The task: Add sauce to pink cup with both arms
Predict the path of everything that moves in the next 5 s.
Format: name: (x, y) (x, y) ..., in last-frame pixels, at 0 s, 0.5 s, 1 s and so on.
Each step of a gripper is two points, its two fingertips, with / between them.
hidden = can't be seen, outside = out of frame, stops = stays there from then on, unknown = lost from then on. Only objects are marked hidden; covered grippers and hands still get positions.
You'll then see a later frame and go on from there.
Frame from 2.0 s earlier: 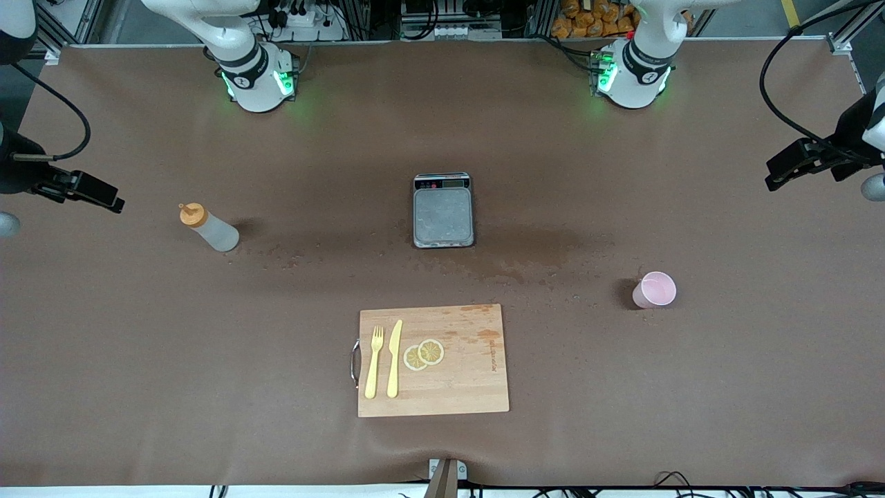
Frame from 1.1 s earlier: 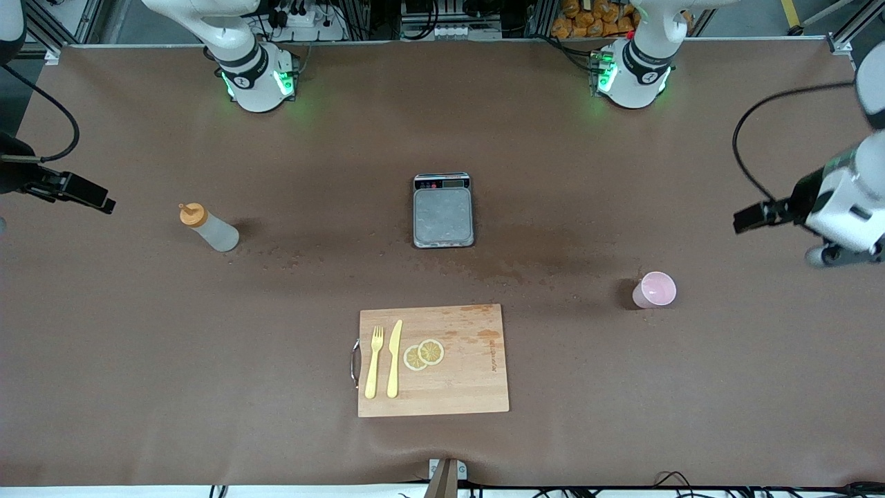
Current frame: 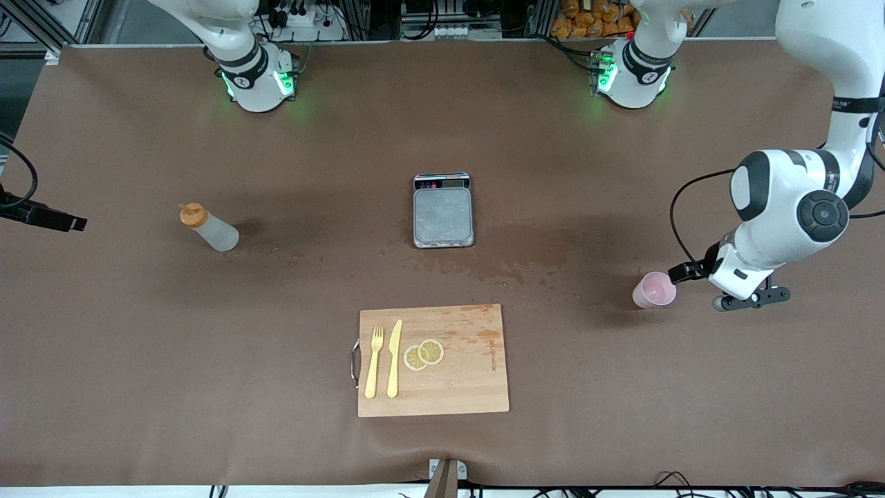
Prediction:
pink cup: (654, 290) (654, 290) (654, 290) (650, 287) (638, 286) (604, 273) (528, 237) (452, 201) (439, 203) (437, 209) (436, 210)
robot's left gripper: (674, 281)/(713, 274) (667, 283)/(697, 278) (664, 284)/(687, 280) (668, 283)/(670, 283) (666, 284)/(668, 284) (615, 270)/(617, 270) (510, 218)/(512, 217) (450, 177)/(452, 177) (452, 189)/(454, 188) (449, 197)/(450, 196) (447, 200)/(448, 200)
robot's right gripper: (39, 209)/(83, 224) (47, 208)/(75, 228) (68, 212)/(74, 239) (79, 215)/(80, 243) (93, 223)/(86, 251) (119, 220)/(115, 251) (159, 214)/(161, 248) (177, 215)/(180, 248) (190, 216)/(196, 248) (202, 216)/(209, 248) (206, 217)/(212, 246)

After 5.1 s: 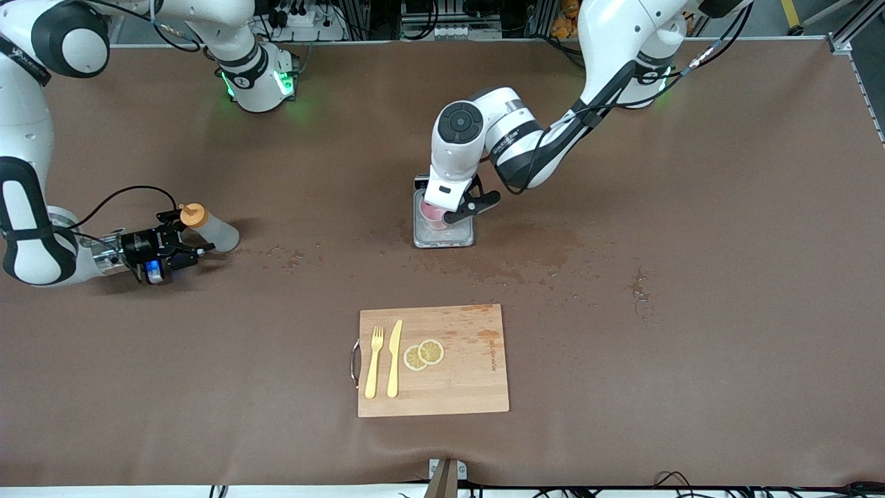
sauce bottle with orange cap: (210, 228) (212, 231) (205, 230) (202, 229) (211, 225) (228, 223) (254, 219) (299, 212) (330, 206) (346, 203) (356, 203)
robot's left gripper: (447, 200)/(448, 200) (439, 212)/(460, 201) (456, 228)/(490, 207) (547, 274)/(585, 249) (630, 280)/(673, 259) (688, 247)/(741, 232) (740, 219)/(794, 209) (732, 216)/(786, 207) stops
robot's right gripper: (207, 218)/(213, 244) (209, 222)/(213, 239) (200, 222)/(204, 236) (197, 222)/(202, 237) (207, 215)/(214, 231) (225, 213)/(232, 230) (254, 212)/(259, 230) (299, 204)/(302, 222) (311, 198)/(312, 215) (333, 193)/(332, 210) (346, 193)/(344, 209)

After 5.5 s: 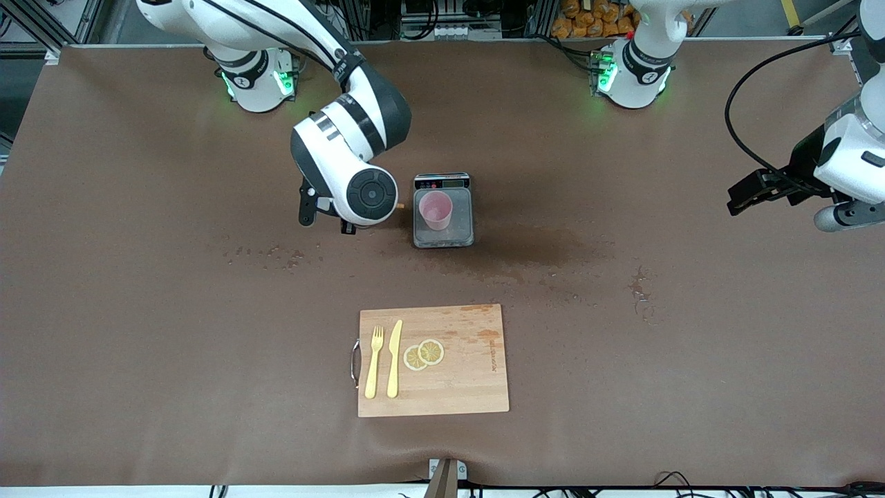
sauce bottle with orange cap: (366, 203) hidden hidden hidden hidden (311, 212) (265, 214) (219, 216) (184, 220) (178, 228) (186, 232)
robot's right gripper: (347, 191)/(345, 208) (355, 188)/(354, 204) (353, 193)/(351, 207) (345, 198)/(343, 214) (326, 202)/(326, 218) (295, 205)/(297, 221) (266, 207)/(270, 224) (212, 209)/(219, 225) (180, 212)/(187, 226) (168, 222)/(172, 235) (184, 226)/(187, 237)

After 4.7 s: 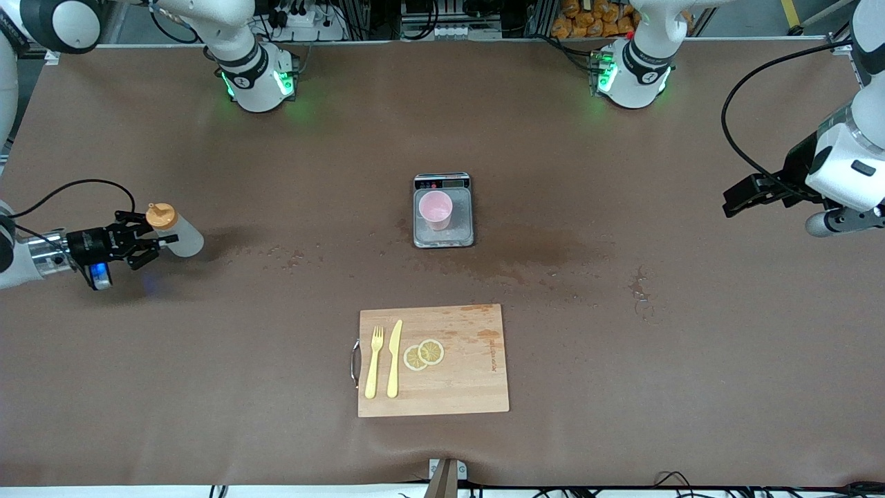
sauce bottle with orange cap: (176, 231) (189, 232) (195, 231) stops
robot's right gripper: (173, 224)/(177, 236) (187, 225)/(190, 237) (192, 223)/(196, 237) (192, 221)/(197, 239) (180, 222)/(187, 251) (140, 233)/(148, 264) (110, 241)/(124, 272) (93, 239)/(116, 267) (87, 231)/(122, 252) (93, 217)/(138, 230) (64, 186)/(116, 194)

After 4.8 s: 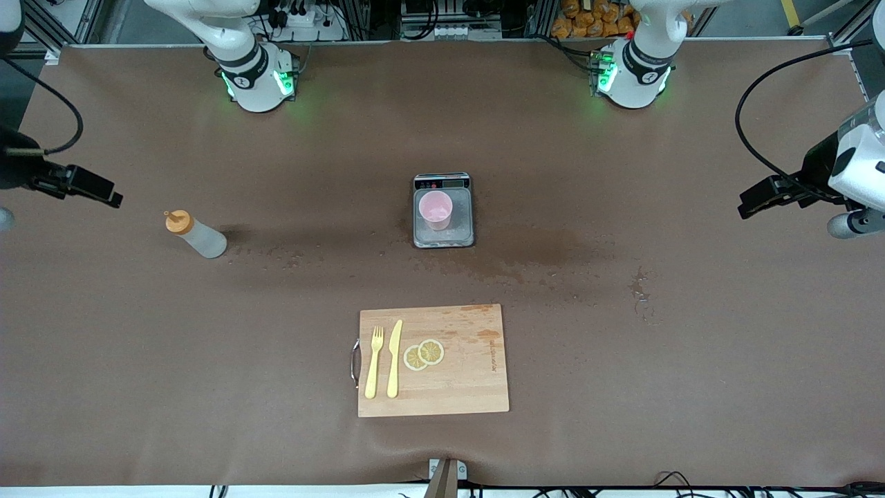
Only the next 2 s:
robot's left gripper: (743, 214)/(796, 204) (743, 214)/(796, 204) (748, 214)/(802, 204) (754, 215)/(807, 204) (760, 213)/(816, 206)
robot's right gripper: (68, 196)/(119, 204) (48, 180)/(104, 185) (21, 174)/(79, 182) (22, 181)/(81, 189) (23, 188)/(85, 194)

